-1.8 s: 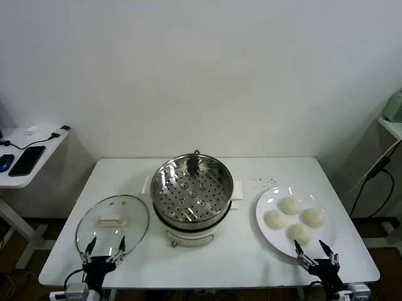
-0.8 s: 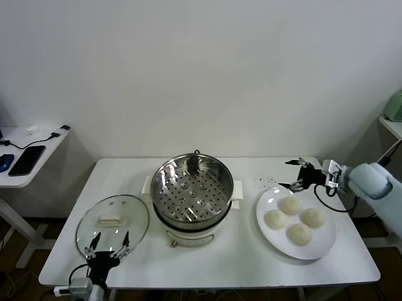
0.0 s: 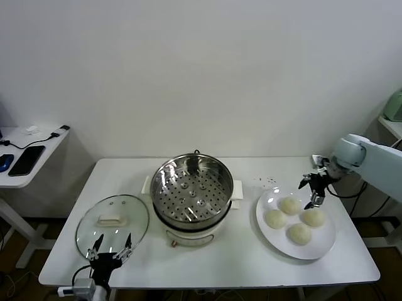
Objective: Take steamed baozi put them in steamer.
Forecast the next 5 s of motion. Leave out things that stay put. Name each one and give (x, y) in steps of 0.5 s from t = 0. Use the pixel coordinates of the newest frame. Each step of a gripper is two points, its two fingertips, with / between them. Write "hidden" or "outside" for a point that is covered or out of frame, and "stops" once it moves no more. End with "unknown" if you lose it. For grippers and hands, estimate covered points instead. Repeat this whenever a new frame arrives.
white baozi: (290, 206) (290, 206) (290, 205) (284, 178) (234, 165) (207, 171) (197, 174) stops
robot's left gripper: (102, 236)/(129, 235) (103, 237)/(130, 236) (103, 237)/(130, 236) (107, 235)/(134, 235) (108, 233)/(135, 232) (108, 233)/(135, 232) (107, 231)/(134, 230) (106, 231)/(133, 230) (109, 231)/(136, 230) stops
robot's right gripper: (300, 192)/(304, 212) (293, 196)/(297, 215) (290, 199)/(293, 213) (280, 165)/(286, 179) (217, 158)/(233, 169) (194, 171)/(210, 174) (190, 171)/(206, 174) (185, 165)/(207, 172) (211, 153)/(235, 163) (273, 170)/(291, 192) (287, 196)/(295, 219)

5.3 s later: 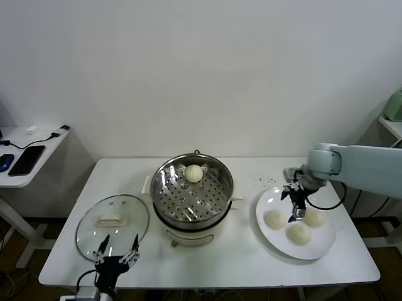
white baozi: (276, 219) (276, 219) (276, 213) (265, 188) (216, 163) (182, 180) (173, 190) stops
robot's left gripper: (108, 237)/(136, 236) (108, 239)/(136, 238) (108, 239)/(136, 237) (110, 237)/(138, 236) (114, 232)/(142, 232) (116, 233)/(144, 233) (116, 232)/(144, 232) (116, 232)/(144, 232) (116, 232)/(144, 233) (115, 235)/(143, 235) (114, 237)/(142, 237)
robot's right gripper: (283, 202)/(288, 224) (276, 208)/(281, 229) (276, 210)/(280, 226) (267, 168)/(271, 184) (207, 157)/(209, 175) (182, 174)/(183, 191) (175, 182)/(175, 199) (186, 169)/(189, 191) (274, 169)/(281, 192) (302, 213)/(309, 237) (302, 222)/(308, 246)

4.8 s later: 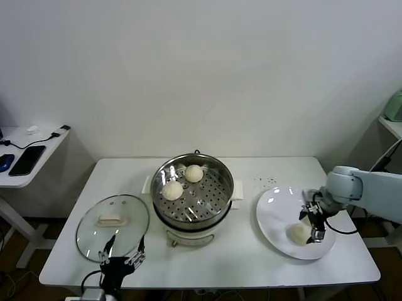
white baozi: (300, 234) (299, 224) (298, 214) (261, 194) (207, 181) (191, 206) (188, 212) stops
robot's right gripper: (302, 221)/(309, 244) (301, 224)/(306, 245) (300, 218)/(305, 235) (256, 156)/(265, 172) (197, 181)/(216, 189) (182, 206)/(201, 209) (178, 210)/(202, 214) (194, 177)/(218, 187) (277, 158)/(291, 178) (311, 192)/(320, 213) (316, 206)/(323, 227)

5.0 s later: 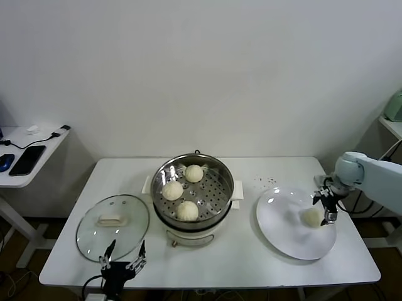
white baozi: (313, 217) (315, 214) (299, 187) (235, 159) (215, 181) (214, 190) stops
robot's left gripper: (114, 241)/(142, 241) (114, 242)/(142, 242) (115, 240)/(144, 240) (118, 237)/(147, 238) (117, 237)/(146, 238) (117, 237)/(146, 238) (117, 237)/(146, 237) (114, 230)/(143, 229) (110, 222)/(138, 222) (103, 218)/(132, 220) (83, 213)/(114, 217)
robot's right gripper: (316, 206)/(323, 227) (315, 212)/(319, 228) (295, 178)/(298, 194) (235, 154)/(238, 171) (219, 175)/(221, 191) (216, 183)/(218, 199) (213, 176)/(217, 198) (213, 126)/(207, 148) (260, 112)/(243, 128) (303, 164)/(282, 170) (310, 215)/(288, 216)

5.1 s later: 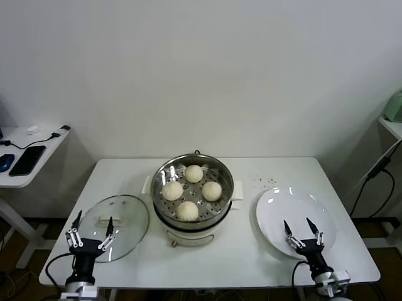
glass lid with white handle: (112, 228) (112, 228) (112, 228) (112, 228) (111, 227) (103, 220) (97, 197) (136, 180) (186, 184) (199, 187) (194, 187)
robot's left gripper: (81, 213)/(111, 218) (90, 217)/(106, 228) (98, 214)/(107, 226) (101, 207)/(108, 218) (104, 212)/(106, 216) (96, 209)/(97, 210) (78, 180)/(79, 182) (124, 162)/(125, 164) (174, 165)/(174, 167) (190, 168)/(191, 170) (187, 169)/(187, 170)
robot's right gripper: (309, 220)/(286, 222) (305, 229)/(281, 229) (307, 230)/(283, 229) (307, 231)/(283, 230) (305, 229)/(281, 229) (306, 227)/(282, 226) (306, 226)/(281, 225) (305, 223)/(280, 223) (307, 227)/(282, 227) (311, 227)/(286, 226) (312, 228)/(287, 227)

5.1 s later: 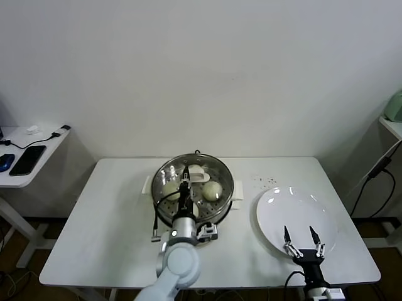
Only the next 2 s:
robot's left gripper: (186, 169)/(186, 170) (183, 169)/(184, 174) (183, 165)/(189, 181) (164, 162)/(187, 178) (109, 185)/(137, 189)

